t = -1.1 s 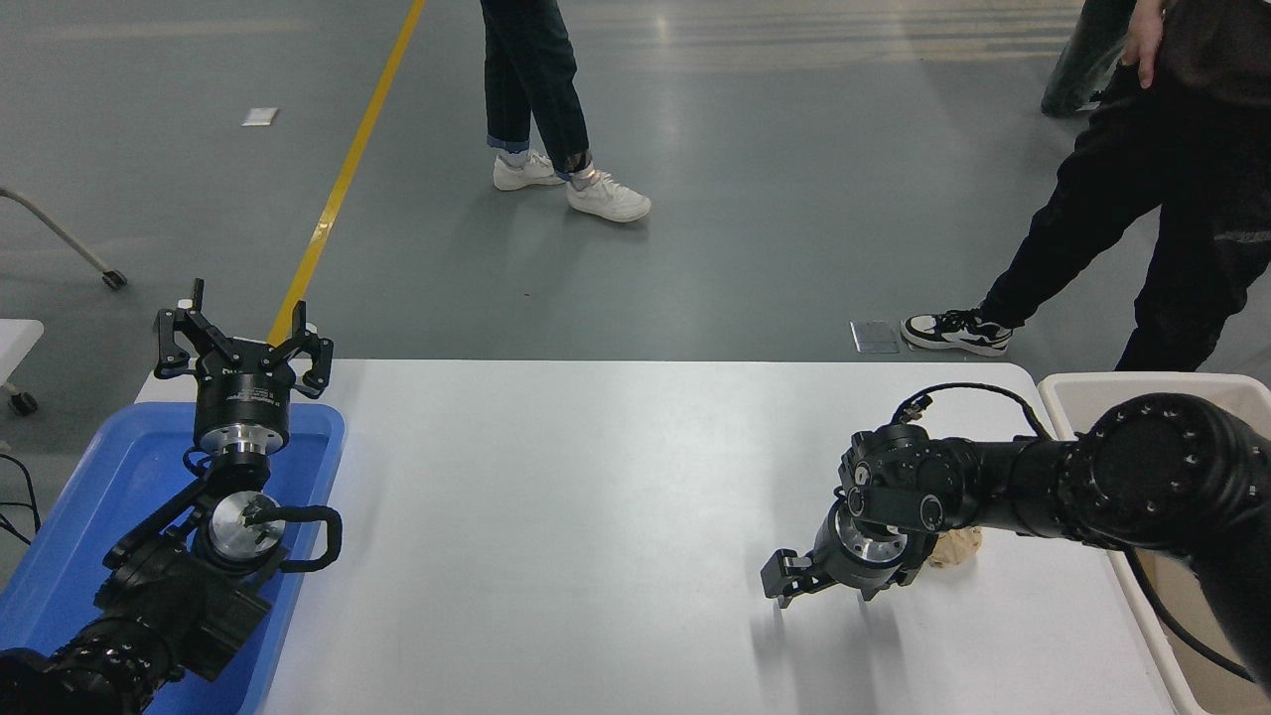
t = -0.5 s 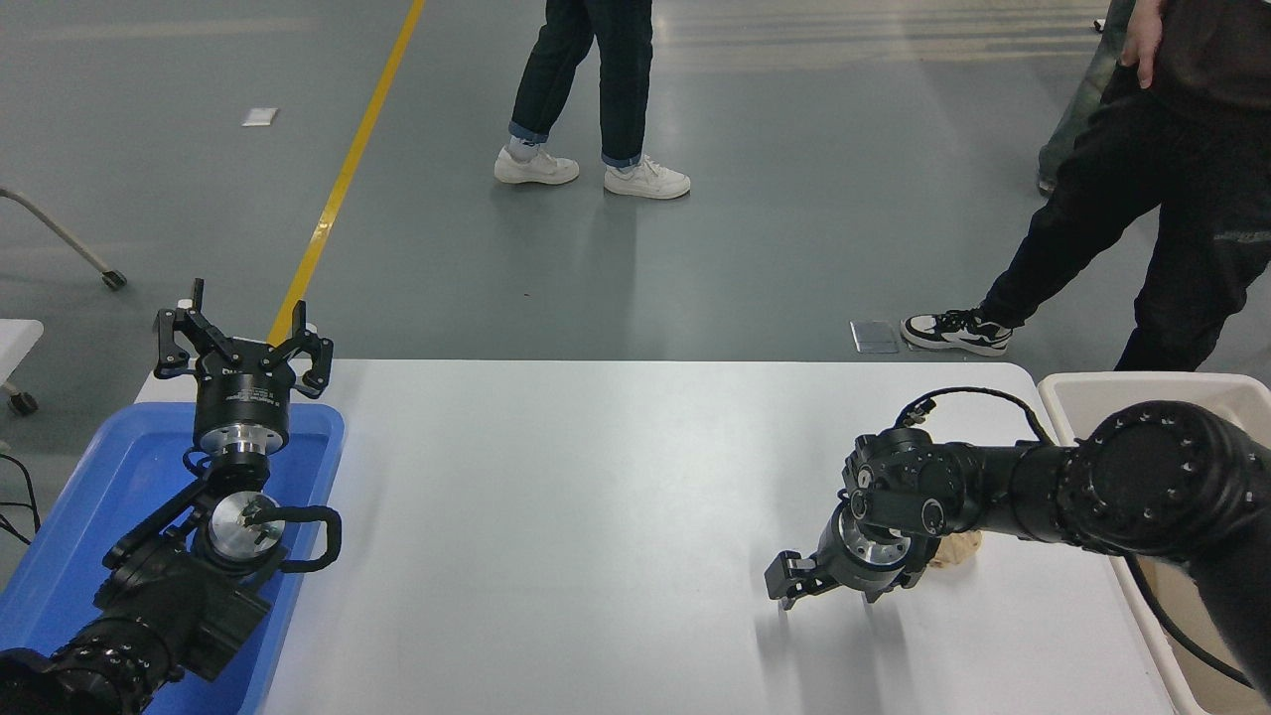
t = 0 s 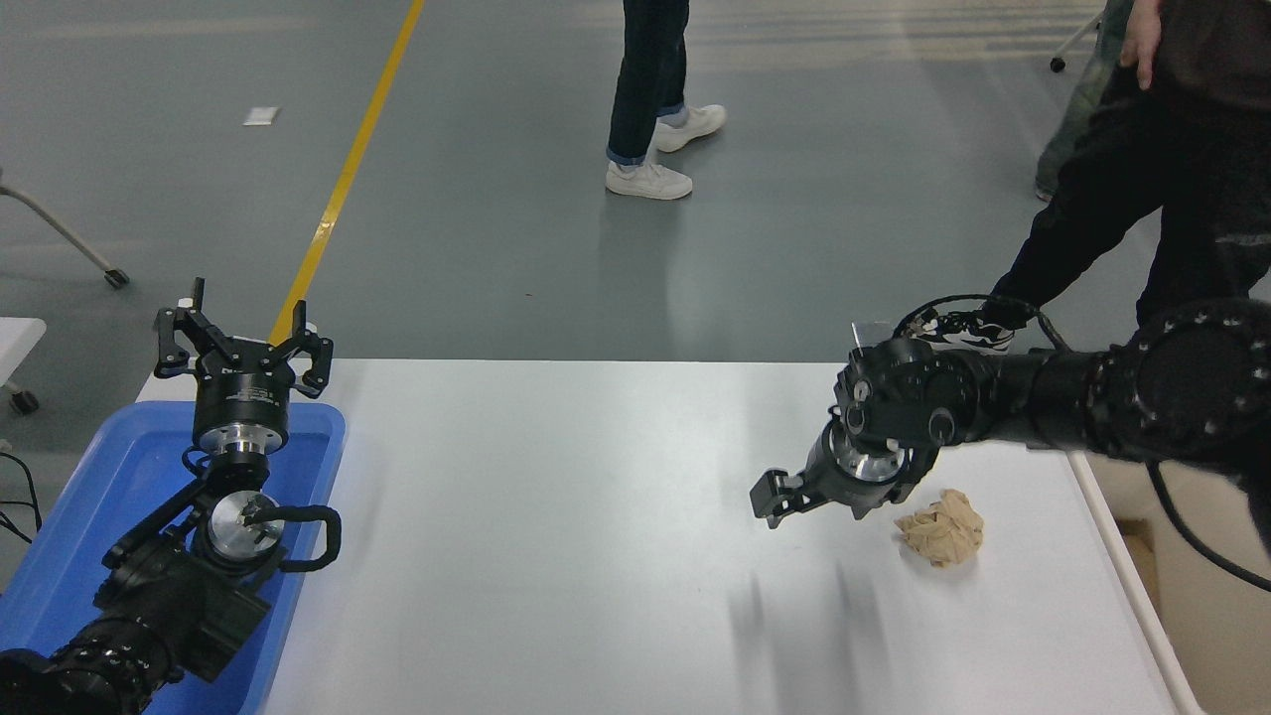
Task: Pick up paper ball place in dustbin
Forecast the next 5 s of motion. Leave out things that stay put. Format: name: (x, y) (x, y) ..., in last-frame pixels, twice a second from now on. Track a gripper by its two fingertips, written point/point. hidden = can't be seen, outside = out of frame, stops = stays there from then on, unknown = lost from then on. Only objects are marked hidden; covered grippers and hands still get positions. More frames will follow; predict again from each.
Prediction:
crumpled brown paper ball: (941, 530) (941, 530) (941, 530) (941, 530) (941, 530) (941, 530) (941, 530) (945, 525) (965, 498) (1056, 392) (1167, 342)
robot's right gripper: (784, 497)/(863, 490) (890, 366)/(988, 364) (962, 315)/(1076, 314) (996, 386)/(1106, 380) (970, 453)/(1062, 452) (910, 482)/(992, 488) (906, 500)/(986, 509) (943, 520)/(943, 520) (958, 490)/(958, 490) (1054, 358)/(1054, 358) (1131, 306)/(1131, 306)

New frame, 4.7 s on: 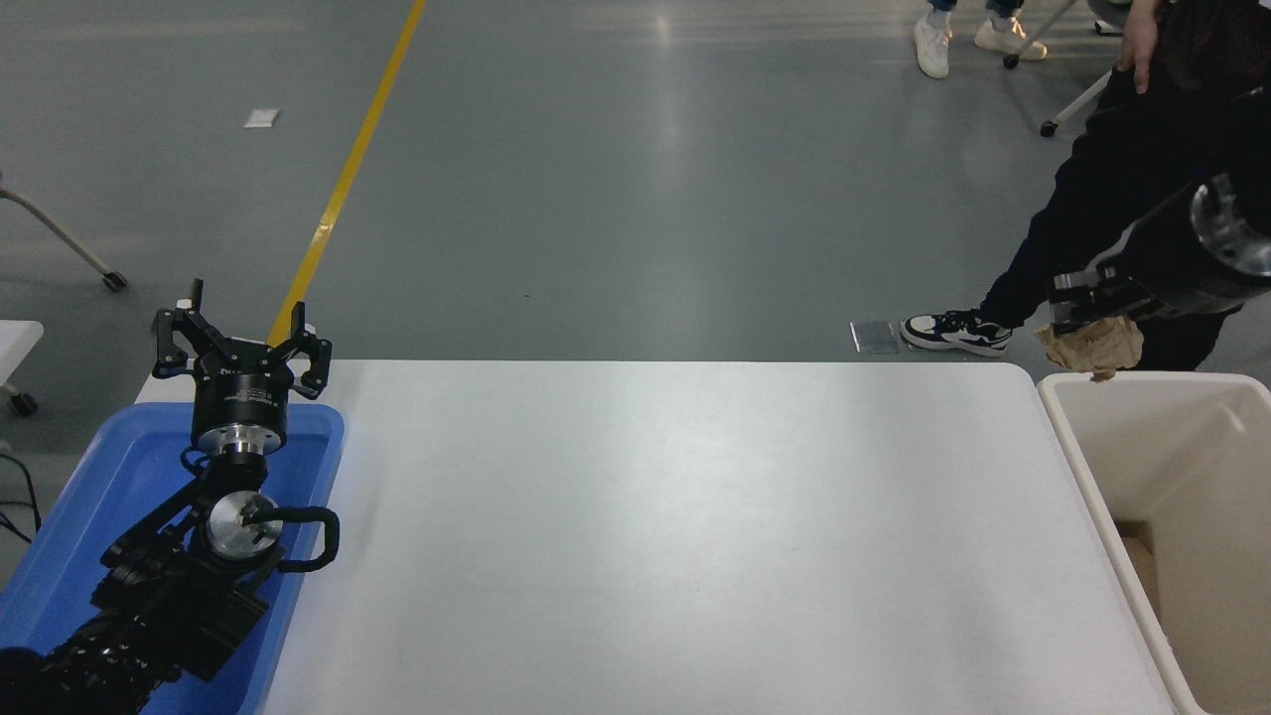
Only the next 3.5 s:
crumpled brown paper ball: (1092, 344) (1213, 342) hidden hidden (1205, 592) hidden hidden hidden
robot's right gripper: (1074, 318)/(1074, 318) (1215, 308)/(1215, 308) outside outside (1184, 555)/(1261, 604) (1141, 542)/(1220, 599) (1202, 462)/outside (1032, 362)/(1131, 378)

